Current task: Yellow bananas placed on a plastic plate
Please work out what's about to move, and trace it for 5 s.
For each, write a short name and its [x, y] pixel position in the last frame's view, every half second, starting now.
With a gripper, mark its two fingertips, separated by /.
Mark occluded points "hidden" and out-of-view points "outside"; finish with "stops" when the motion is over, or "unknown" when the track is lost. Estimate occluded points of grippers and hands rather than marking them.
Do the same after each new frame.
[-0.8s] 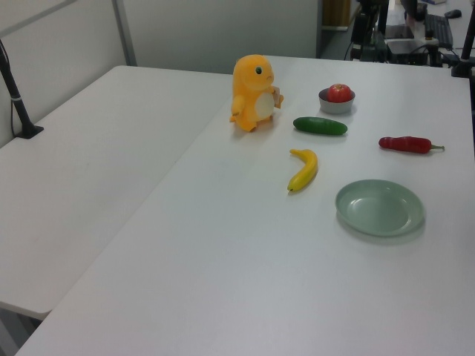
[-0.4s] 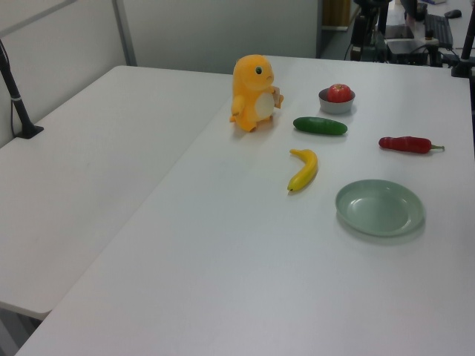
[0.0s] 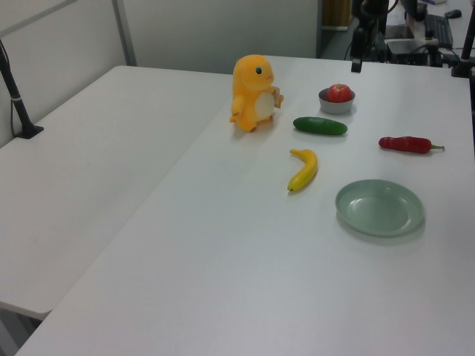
yellow banana: [306, 170] [306, 170] [306, 170] [306, 170] [306, 170] [307, 171] [310, 159] [324, 130] [366, 125] [392, 144] [390, 171]
gripper: [364, 57]/[355, 72] [349, 91]/[324, 101] [333, 134]/[303, 139] [330, 154]/[299, 159] [323, 164]/[300, 168] [316, 166]/[306, 168] [315, 162]/[305, 164] [329, 124]/[319, 127] [365, 115]/[358, 120] [384, 140]/[382, 147] [377, 169]/[376, 176]

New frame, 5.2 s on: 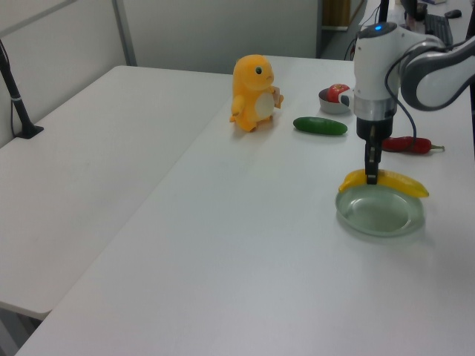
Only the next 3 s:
yellow banana: [385, 181] [383, 193] [382, 198] stops
gripper: [373, 176]/[372, 183] [371, 188]/[370, 195] [371, 189]/[370, 198] [372, 178]/[366, 198] [360, 139]/[350, 159] [365, 66]/[349, 82] [376, 28]/[364, 38]

